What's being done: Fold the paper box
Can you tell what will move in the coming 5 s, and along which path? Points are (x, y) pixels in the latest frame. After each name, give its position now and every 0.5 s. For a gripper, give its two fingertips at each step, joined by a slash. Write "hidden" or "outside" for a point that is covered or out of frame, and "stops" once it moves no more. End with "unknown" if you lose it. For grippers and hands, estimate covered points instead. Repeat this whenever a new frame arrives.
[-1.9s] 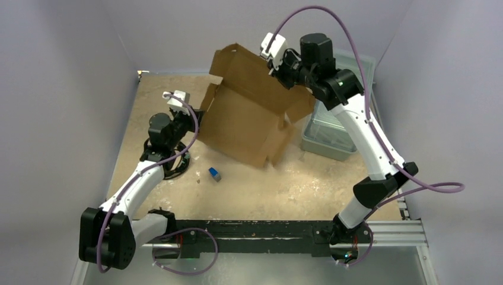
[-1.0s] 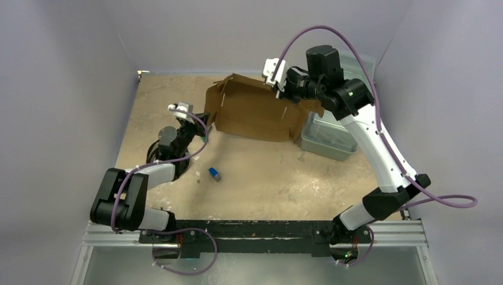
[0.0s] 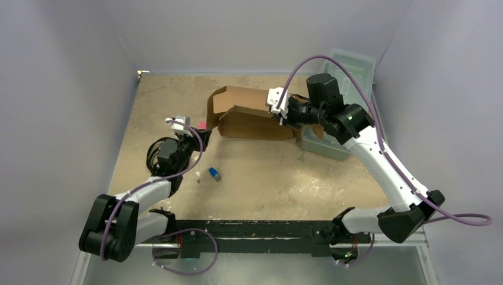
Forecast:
brown cardboard box: (259, 114) (256, 116) (256, 117) (260, 117) (260, 112) (258, 107) (257, 103) (255, 100) (253, 97) stops
robot's left gripper: (206, 130)/(210, 130) (192, 123)/(205, 121) (188, 123)/(196, 118) (207, 119)/(216, 120) (207, 114)/(217, 117) (207, 101)/(219, 106) (210, 98)/(222, 105) (206, 90)/(218, 95) (207, 88)/(219, 94) (210, 80)/(221, 88) (216, 84)/(223, 90)
robot's right gripper: (272, 118)/(272, 118) (271, 119)/(271, 119) (270, 121)/(270, 121) (269, 113)/(269, 113) (266, 111)/(266, 111) (263, 114)/(263, 114) (263, 113)/(263, 113) (257, 109)/(257, 109) (254, 98)/(254, 98) (251, 100)/(251, 100) (250, 102)/(250, 102)

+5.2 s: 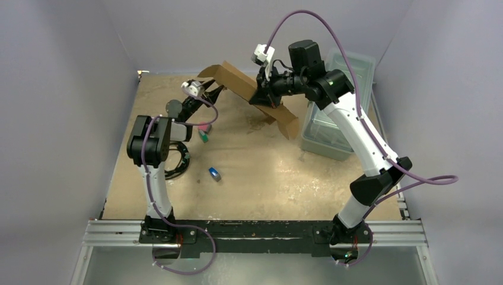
brown cardboard box: (251, 96) (252, 95) (252, 95) (251, 99) (250, 105) (250, 112) (254, 121) (258, 131) (261, 139) (262, 135) (263, 132)
robot's left gripper: (217, 80)/(222, 85) (220, 79)/(220, 79) (213, 74)/(221, 82) (213, 74)/(222, 84) (210, 72)/(218, 81) (207, 77)/(215, 84) (208, 92)/(209, 93) (217, 111)/(217, 111) (232, 126)/(232, 126) (231, 123)/(231, 123) (228, 122)/(229, 122)
robot's right gripper: (249, 102)/(249, 102) (249, 101)/(249, 101) (251, 100)/(251, 100) (253, 106)/(253, 106) (251, 110)/(251, 110) (254, 117)/(254, 117) (250, 109)/(250, 109) (253, 101)/(261, 89) (268, 108)/(277, 96) (271, 103)/(280, 91) (276, 102)/(281, 96)

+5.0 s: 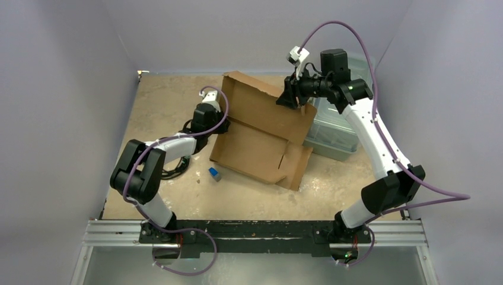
robot's left gripper: (228, 122)/(229, 122) (230, 123)/(231, 123) (229, 125)/(234, 124) (222, 123)/(231, 123) (225, 124)/(231, 124) (232, 129)/(232, 129) (229, 132)/(230, 132) (226, 133)/(228, 134) (215, 134)/(221, 135) (215, 131)/(222, 131) (222, 136)/(222, 136)
robot's right gripper: (276, 102)/(282, 96) (286, 92)/(288, 90) (292, 89)/(292, 89) (289, 91)/(289, 91) (288, 94)/(288, 94) (285, 99)/(285, 99) (284, 100)/(284, 100) (282, 103)/(282, 103) (279, 104)/(279, 104) (276, 106)/(276, 106) (274, 105)/(274, 105)

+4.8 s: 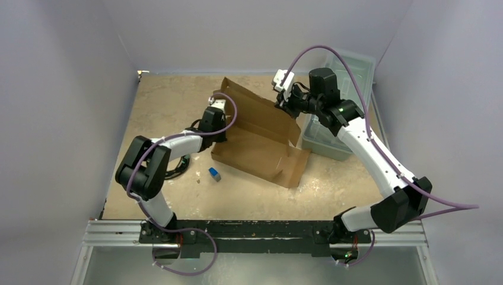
brown cardboard box: (259, 135) (256, 139) (254, 139) (250, 138) (248, 138) (247, 132) (241, 127) (231, 125) stops
robot's left gripper: (222, 134)/(222, 134) (213, 131)/(222, 131) (196, 116)/(216, 117) (200, 95)/(220, 109) (224, 85)/(232, 98) (227, 94)/(227, 94) (212, 94)/(212, 94) (207, 100)/(207, 100) stops
robot's right gripper: (274, 106)/(274, 106) (273, 106)/(273, 106) (271, 104)/(271, 104) (265, 100)/(265, 100) (263, 98)/(263, 98) (259, 92)/(259, 92) (254, 97)/(259, 75) (266, 108)/(277, 92) (269, 105)/(270, 104) (268, 111)/(268, 111) (259, 126)/(259, 126)

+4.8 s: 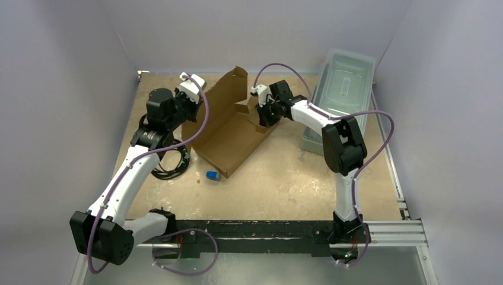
brown cardboard box: (226, 124) (231, 124) (233, 124) (233, 124) (234, 123) (233, 122) (232, 122) (232, 121) (235, 120) stops
robot's left gripper: (202, 99)/(202, 99) (206, 101)/(206, 101) (208, 101)/(208, 101) (208, 101)/(208, 101) (208, 101)/(208, 101) (207, 98)/(207, 98) (207, 95)/(207, 95) (208, 94)/(208, 94) (215, 95)/(215, 95) (220, 98)/(220, 98) (220, 98)/(220, 98)
robot's right gripper: (262, 124)/(262, 124) (264, 122)/(264, 122) (268, 99)/(273, 95) (272, 112)/(279, 108) (273, 112)/(273, 112) (270, 117)/(270, 117) (269, 115)/(269, 115) (267, 116)/(267, 116) (263, 114)/(263, 114) (263, 114)/(264, 113) (258, 124)/(263, 117)

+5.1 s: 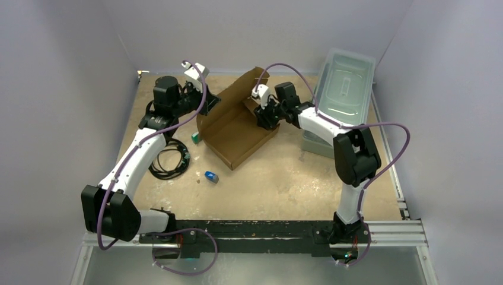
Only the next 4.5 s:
robot's right gripper: (259, 124)/(264, 117) (264, 122)/(265, 120) (262, 122)/(263, 120) (261, 124)/(261, 123) (264, 114)/(265, 113) (266, 109)/(270, 107) (262, 114)/(270, 111) (261, 117)/(270, 113) (261, 118)/(270, 113) (267, 115)/(267, 115)

